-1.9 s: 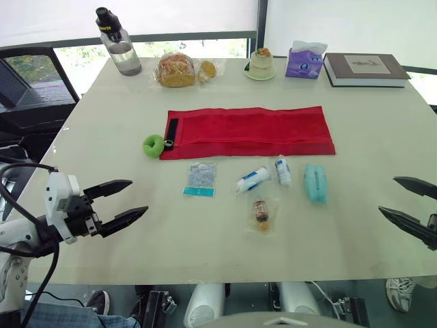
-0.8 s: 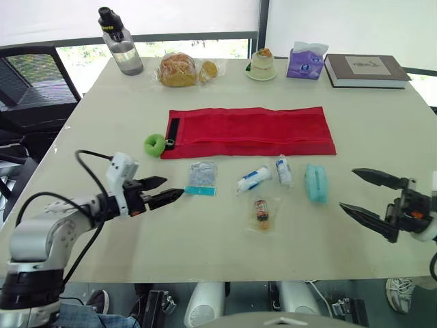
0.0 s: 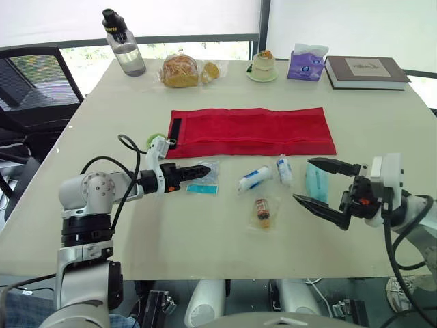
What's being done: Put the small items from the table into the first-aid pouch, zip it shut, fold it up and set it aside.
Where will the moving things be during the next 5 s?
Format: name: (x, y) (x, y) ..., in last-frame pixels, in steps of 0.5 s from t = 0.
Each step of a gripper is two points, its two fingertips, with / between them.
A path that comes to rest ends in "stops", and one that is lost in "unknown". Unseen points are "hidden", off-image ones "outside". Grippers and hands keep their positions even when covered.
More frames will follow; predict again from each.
red first-aid pouch: (247, 133) (247, 133) (247, 133) (247, 133) (247, 133) (247, 133) (247, 132) (248, 130) (260, 130) (277, 131) (297, 134)
green ring zipper pull: (154, 146) (154, 146) (154, 146) (154, 146) (154, 146) (153, 146) (149, 145) (150, 145) (165, 146) (175, 147) hidden
clear packet with teal strip: (203, 178) (210, 180) (250, 146) (267, 144) (267, 146) (272, 146) (278, 149) (280, 150) stops
left gripper: (209, 168)/(210, 171) (206, 177)/(208, 180) (245, 145)/(247, 147) (263, 144)/(264, 146) (262, 144)/(263, 147) (244, 139)/(251, 144) (184, 134)/(205, 146) (185, 133)/(198, 145) (203, 134)/(212, 143) (226, 137)/(231, 143) (251, 140)/(255, 144)
right gripper: (307, 160)/(293, 195) (305, 154)/(289, 189) (286, 146)/(265, 162) (273, 148)/(261, 154) (270, 150)/(268, 152) (274, 149)/(272, 151) (280, 151)/(278, 153) stops

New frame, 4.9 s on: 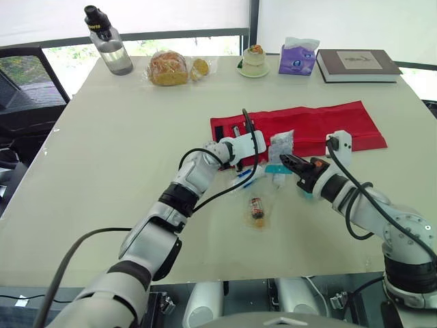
green ring zipper pull: hidden hidden (213, 150) (214, 149) (216, 149) (218, 148) (217, 146) (217, 150) hidden hidden (218, 162)
clear packet with teal strip: (280, 152) (277, 151) (273, 150) (269, 148) (265, 146) (260, 143) hidden (253, 140) stops
smaller white bandage roll: (279, 174) (280, 174) (280, 174) (278, 174) (276, 173) (273, 172) (271, 171) (269, 169) (273, 167) (279, 170) (280, 174)
right gripper: (281, 154)/(279, 156) (278, 152)/(276, 155) (274, 151)/(272, 154) (270, 149)/(268, 152) (266, 147)/(264, 149) (261, 144)/(259, 147) (257, 145)/(255, 148) (256, 141)/(254, 144) (257, 138)/(255, 141) (262, 136)/(261, 140) (262, 139)/(261, 143)

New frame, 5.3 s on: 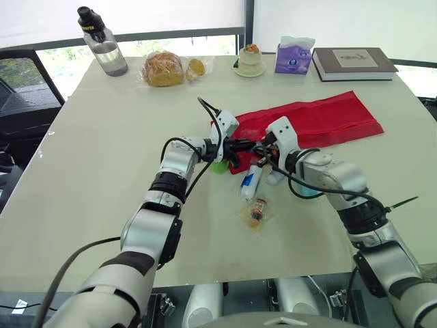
red first-aid pouch: (296, 129) (290, 126) (283, 127) (265, 131) (238, 136) (225, 136) (228, 136) (229, 135) (231, 134) (234, 134) (235, 134)
green ring zipper pull: (218, 163) (221, 166) (221, 171) (194, 171) (151, 170) (131, 163) (135, 162) (136, 161) (136, 160) (139, 159) (140, 159)
clear packet with teal strip: (250, 139) (246, 137) (242, 137) (221, 137) (188, 138) (171, 136) hidden hidden hidden hidden hidden
left gripper: (255, 142)/(256, 144) (254, 142)/(255, 144) (250, 146)/(252, 149) (224, 148)/(225, 151) (186, 150)/(187, 152) (178, 139)/(185, 148) (200, 129)/(213, 146) (209, 131)/(217, 143) (218, 134)/(222, 140) (225, 135)/(227, 139) (227, 136)/(229, 139)
right gripper: (255, 143)/(253, 147) (251, 138)/(249, 141) (252, 142)/(251, 144) (278, 139)/(274, 145) (310, 138)/(297, 155) (320, 136)/(301, 161) (321, 135)/(302, 161) (324, 138)/(306, 167) (326, 142)/(310, 172) (292, 146)/(284, 180) (265, 153)/(266, 184)

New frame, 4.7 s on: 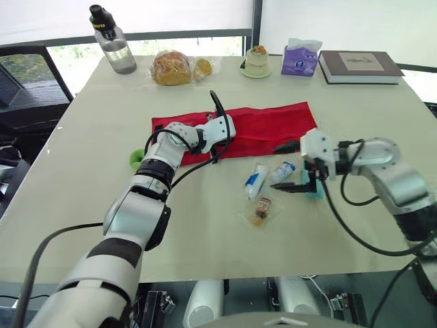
red first-aid pouch: (235, 134) (235, 134) (235, 134) (236, 134) (237, 135) (239, 135) (244, 136) (246, 136) (246, 136) (246, 136) (256, 138)
green ring zipper pull: (140, 159) (140, 159) (141, 159) (142, 159) (142, 160) (144, 161) (149, 161) (150, 161) (150, 161) (150, 161) (163, 163)
larger white bandage roll: (254, 181) (254, 181) (254, 182) (252, 181) (253, 174) (279, 166) (326, 170) (345, 172) (346, 172) (347, 173) (314, 159)
smaller white bandage roll: (281, 171) (281, 171) hidden hidden hidden hidden (387, 197) (386, 201) (385, 206) (383, 211) (384, 213)
left gripper: (227, 136)/(229, 139) (227, 136)/(229, 139) (229, 136)/(231, 139) (230, 136)/(232, 140) (231, 137)/(233, 141) (234, 138)/(236, 142) (239, 140)/(241, 143) (241, 141)/(243, 143) (241, 141)/(243, 143) (241, 141)/(243, 143) (254, 140)/(256, 143)
right gripper: (273, 151)/(270, 186) (259, 154)/(264, 183) (256, 162)/(262, 183) (254, 169)/(259, 181) (260, 166)/(261, 173) (287, 160)/(287, 168) (334, 170)/(333, 175) (353, 174)/(351, 179) (354, 176)/(352, 180) (356, 177)/(353, 181) (323, 164)/(321, 168)

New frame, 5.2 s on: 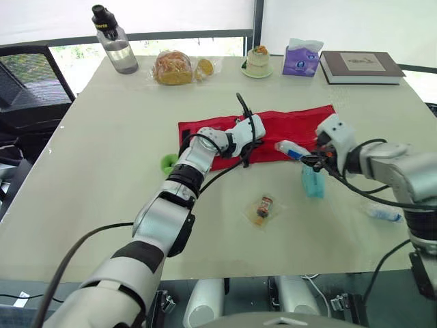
red first-aid pouch: (263, 139) (268, 140) (271, 141) (272, 142) (271, 142) (270, 142) (269, 142) (255, 139) (248, 139) stops
green ring zipper pull: (171, 165) (178, 167) (180, 167) (180, 169) (179, 169) (178, 169) (177, 169) (160, 168) (152, 167) stops
larger white bandage roll: (292, 150) (275, 148) (270, 143) (270, 144) (268, 144) (265, 139) (264, 137) (251, 136) (244, 137) stops
left gripper: (262, 140)/(264, 143) (268, 140)/(270, 142) (272, 140)/(274, 142) (273, 142)/(275, 144) (272, 143)/(274, 145) (272, 143)/(273, 146) (270, 143)/(271, 146) (252, 139)/(253, 141) (244, 141)/(246, 143) stops
right gripper: (302, 156)/(300, 160) (285, 151)/(283, 156) (272, 145)/(268, 150) (281, 150)/(275, 157) (279, 155)/(277, 158) (272, 146)/(270, 149) (270, 144)/(268, 147) (317, 139)/(315, 142) outside outside outside

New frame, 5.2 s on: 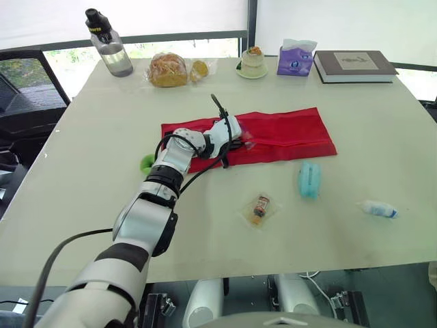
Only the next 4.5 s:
red first-aid pouch: (247, 139) (249, 139) (251, 139) (254, 139) (257, 139) (269, 139) (272, 139) stops
green ring zipper pull: (151, 165) (152, 164) (154, 164) (158, 163) (163, 163) (177, 166) (179, 166) stops
larger white bandage roll: (243, 137) (245, 137) (247, 137) (251, 137) (255, 136) (268, 136) (271, 135) stops
smaller white bandage roll: (378, 208) (382, 210) (382, 210) (364, 195) (333, 168) (292, 153) (292, 150) (297, 149) (298, 150) (281, 150)
left gripper: (244, 142)/(245, 144) (245, 142)/(246, 144) (247, 143)/(248, 145) (251, 142)/(252, 144) (255, 141)/(257, 143) (268, 139)/(270, 141) (271, 140)/(273, 142) stops
right gripper: outside (415, 200)/(407, 230) (396, 204)/(385, 226) (371, 190)/(365, 204) (339, 167)/(336, 172) (297, 150)/(294, 157) (292, 145)/(290, 155) (295, 139)/(292, 161) (296, 139)/(292, 162) (278, 140)/(277, 165)

